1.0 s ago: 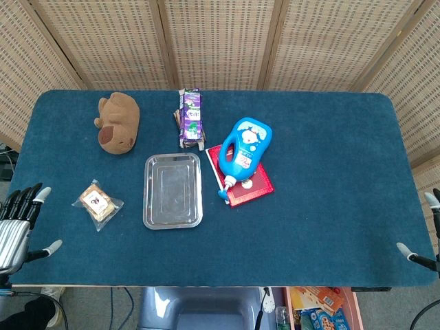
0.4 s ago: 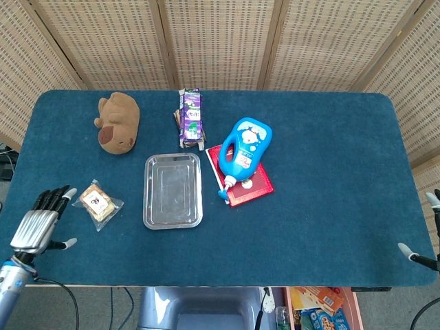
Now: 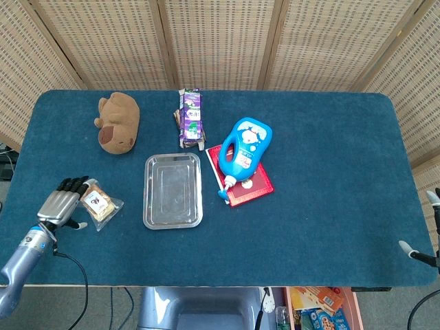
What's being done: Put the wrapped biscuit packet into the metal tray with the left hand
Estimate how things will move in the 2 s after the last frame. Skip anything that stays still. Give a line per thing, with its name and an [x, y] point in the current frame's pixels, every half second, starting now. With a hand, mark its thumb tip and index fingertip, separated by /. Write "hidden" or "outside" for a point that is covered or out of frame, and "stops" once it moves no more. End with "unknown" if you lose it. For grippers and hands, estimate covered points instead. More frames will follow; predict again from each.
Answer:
wrapped biscuit packet: [98, 204] [98, 196] [127, 183] [161, 185] [171, 191]
left robot hand: [86, 224]/[96, 181] [92, 209]/[98, 179] [123, 195]/[128, 168] [157, 196]/[162, 170] [158, 195]/[165, 154]

